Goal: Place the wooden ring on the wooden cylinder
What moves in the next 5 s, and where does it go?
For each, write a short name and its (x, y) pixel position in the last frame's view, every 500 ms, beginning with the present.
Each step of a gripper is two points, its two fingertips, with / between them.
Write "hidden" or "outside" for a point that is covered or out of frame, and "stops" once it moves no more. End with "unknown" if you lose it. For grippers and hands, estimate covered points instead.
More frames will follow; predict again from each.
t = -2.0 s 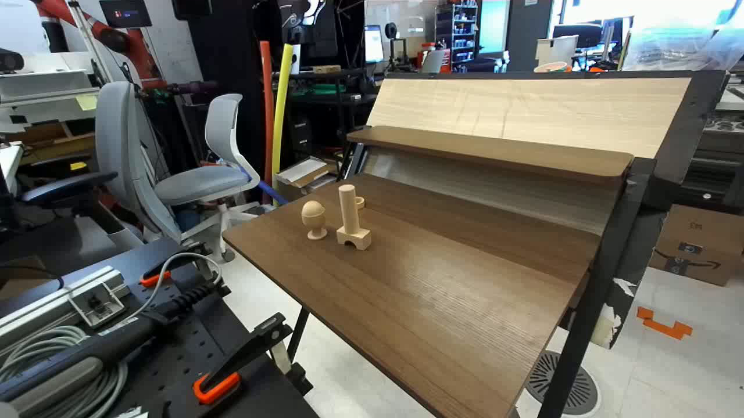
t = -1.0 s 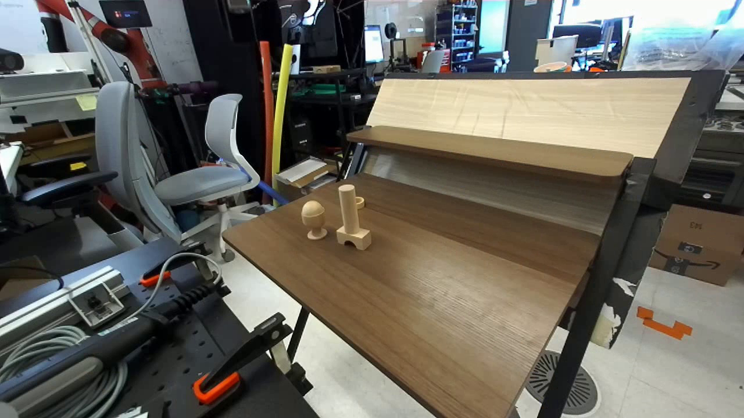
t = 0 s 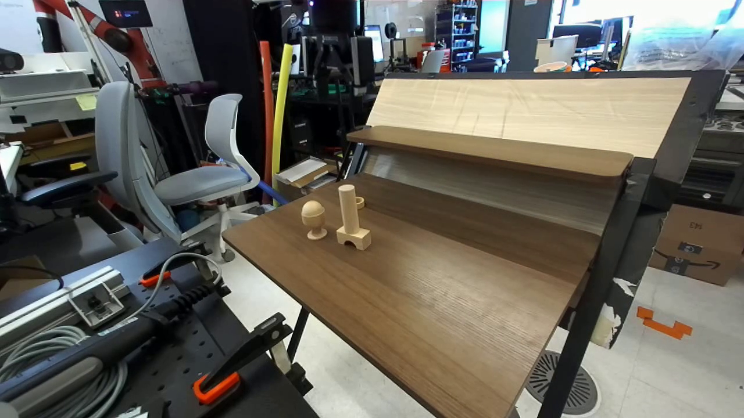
gripper: (356, 111)/(326, 103) (374, 126)/(340, 121) (374, 128)/(340, 124) (367, 135)/(333, 130) (353, 161)/(317, 157) (361, 181)/(323, 180) (372, 193)/(334, 194) (374, 197)/(337, 199) (374, 200)/(338, 202) (369, 201)/(346, 203) (365, 200)/(349, 201)

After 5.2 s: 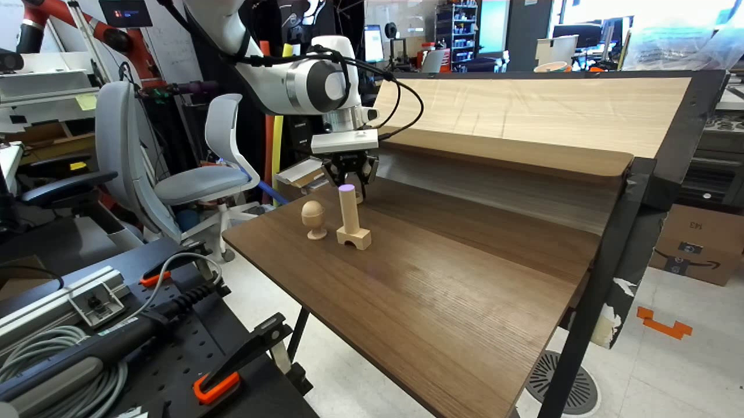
wooden ring: (355, 197) (354, 177) (347, 156) (337, 151) (327, 149) (330, 154) (330, 162) (334, 168) (342, 170) stops
gripper: (363, 196)/(348, 198) (363, 177)/(347, 179) (360, 154)/(342, 157) (347, 147)/(327, 150) (342, 147)/(319, 150) (346, 152)/(322, 156) (345, 160)/(321, 162) (348, 169)/(326, 170) (356, 168)/(334, 169) (361, 175)/(341, 175) (358, 177)/(338, 177)

